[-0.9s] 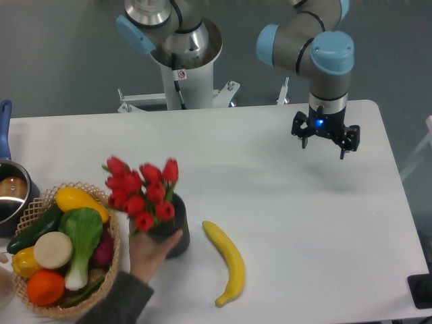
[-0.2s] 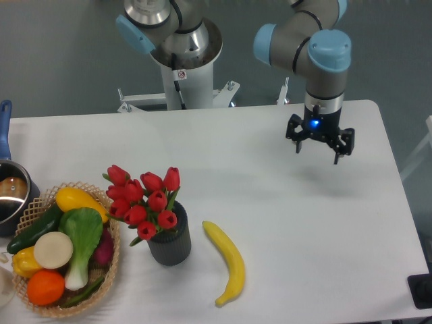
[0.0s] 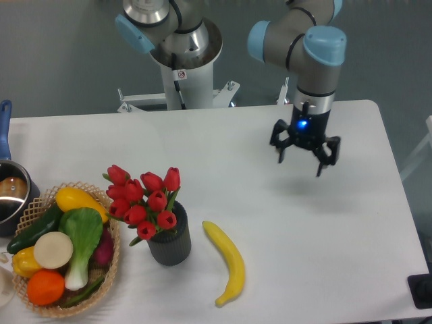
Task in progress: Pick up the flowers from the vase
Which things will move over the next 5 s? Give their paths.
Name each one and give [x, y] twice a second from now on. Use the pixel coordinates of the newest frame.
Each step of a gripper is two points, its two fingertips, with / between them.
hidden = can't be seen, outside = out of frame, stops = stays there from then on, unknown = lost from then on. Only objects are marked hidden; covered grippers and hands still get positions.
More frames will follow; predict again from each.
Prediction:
red tulip bouquet: [146, 207] [146, 207] [146, 207] [146, 207] [144, 206] [141, 212] [138, 203] [131, 182] [140, 161] [167, 140] [250, 119]
dark ribbed vase: [169, 234] [169, 234] [169, 234] [169, 234] [168, 235] [165, 238] [163, 236] [161, 232] [161, 229] stops
gripper: [317, 173]/[282, 161] [271, 195]/[235, 177] [230, 202]/[195, 177] [195, 216]/[164, 187] [168, 225]/[140, 193] [148, 214]/[148, 214] [149, 203]/[149, 203] [140, 189]/[140, 189] [139, 173]/[139, 173] [167, 151]/[167, 151] [283, 142]/[283, 142]

